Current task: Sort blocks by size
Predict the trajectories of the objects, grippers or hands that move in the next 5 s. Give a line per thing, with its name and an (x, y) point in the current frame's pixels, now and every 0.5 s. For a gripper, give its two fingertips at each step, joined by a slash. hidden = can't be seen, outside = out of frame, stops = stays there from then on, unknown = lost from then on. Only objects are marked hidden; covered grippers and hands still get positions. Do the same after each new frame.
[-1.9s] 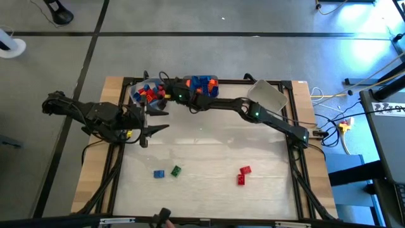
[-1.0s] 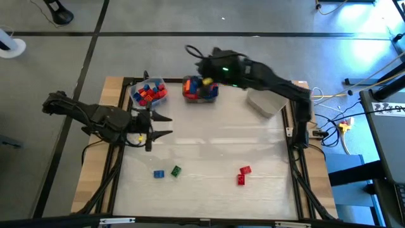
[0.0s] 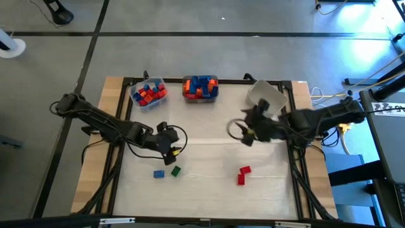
robot's left gripper: (179, 139)/(181, 147) (179, 144)/(181, 151) (182, 155)/(183, 164) (176, 163)/(177, 172) (177, 164)/(179, 173) (178, 167)/(180, 175) (172, 163)/(177, 169) (174, 164)/(179, 170) (176, 166)/(180, 172) (176, 167)/(179, 172) (186, 167)/(187, 172)
robot's right gripper: (235, 122)/(241, 110) (234, 159)/(235, 148) (229, 168)/(230, 157) (229, 169)/(230, 157) (229, 169)/(230, 157) stops

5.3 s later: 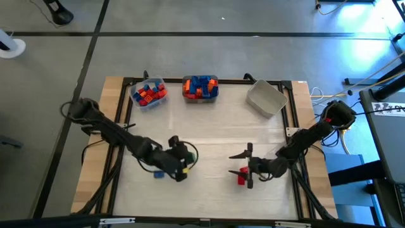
green block: (192, 156) (199, 154) (199, 154) (199, 155) (199, 155) (199, 154) (211, 134) (226, 111) (240, 87) hidden hidden
robot's left gripper: (192, 155)/(193, 161) (201, 153)/(201, 158) (202, 153)/(202, 158) (202, 153)/(202, 158) (202, 153)/(202, 159) (201, 150)/(201, 159) (189, 139)/(189, 149) (183, 143)/(186, 151) (182, 147)/(184, 155) stops
robot's right gripper: (229, 171)/(229, 159) (217, 166)/(217, 153) (200, 162)/(202, 151) (194, 161)/(195, 151) (193, 160)/(194, 151) (194, 158)/(195, 149) (198, 142)/(202, 134) (214, 115)/(219, 109) (237, 88)/(242, 81) (257, 92)/(263, 86) (258, 95)/(268, 88)

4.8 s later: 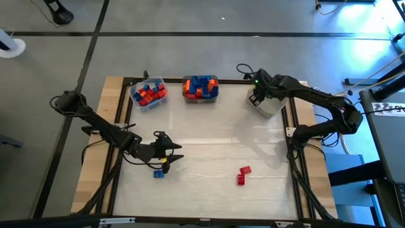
red block: (246, 170) (246, 170) (246, 170) hidden hidden hidden hidden (248, 136) hidden hidden (270, 99)
robot's right gripper: (258, 94)/(266, 88) (258, 97)/(268, 90) (250, 132)/(256, 121) (253, 163)/(254, 149) (248, 176)/(247, 162) (247, 176)/(245, 167) (247, 170)/(246, 164) (247, 151)/(248, 146) (257, 121)/(259, 116) (269, 100)/(273, 96) (272, 93)/(279, 90)

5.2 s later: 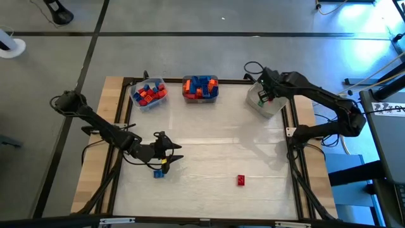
robot's right gripper: (272, 92)/(280, 89) (266, 99)/(274, 93) (247, 131)/(256, 120) (244, 166)/(255, 156) (237, 183)/(248, 175) (236, 183)/(247, 176) (241, 180)/(245, 176) (242, 171)/(246, 167) (255, 136)/(260, 133) (258, 109)/(263, 106) (263, 98)/(270, 95)

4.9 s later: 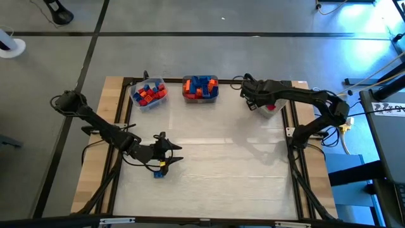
blue block: (159, 174) (159, 174) (159, 174) hidden hidden hidden (173, 181) (185, 180) (190, 180) (188, 182) (188, 182)
robot's left gripper: (182, 149)/(183, 157) (183, 148)/(184, 157) (184, 159)/(182, 169) (165, 165)/(165, 174) (160, 168)/(160, 177) (159, 170)/(159, 177) (166, 176)/(166, 182) (185, 177)/(184, 183) (190, 176)/(189, 182) stops
robot's right gripper: (262, 100)/(269, 97) (259, 101)/(267, 96) (233, 127)/(240, 120) (223, 150)/(229, 142) (221, 152)/(227, 145) (221, 152)/(227, 144) (215, 159)/(220, 150) (206, 186)/(203, 176) (196, 184)/(193, 176) (187, 182)/(184, 175) (187, 182)/(185, 177)

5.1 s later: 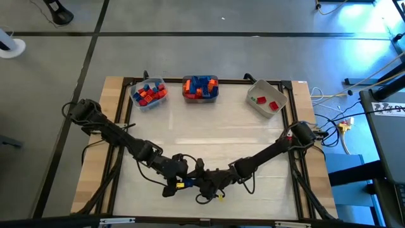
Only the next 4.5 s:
robot's left gripper: (189, 178)/(188, 183) (192, 174)/(191, 180) (191, 176)/(190, 181) (188, 172)/(187, 180) (175, 156)/(175, 165) (172, 155)/(171, 163) (172, 153)/(172, 161) (174, 152)/(174, 160) (186, 138)/(186, 144) (180, 121)/(181, 122)
robot's right gripper: (187, 182)/(185, 177) (187, 186)/(185, 181) (187, 182)/(185, 179) (189, 179)/(187, 176) (207, 143)/(207, 140) (240, 101)/(242, 97) (263, 95)/(266, 92) (260, 103)/(266, 96) (241, 107)/(241, 106) (244, 117)/(244, 117)

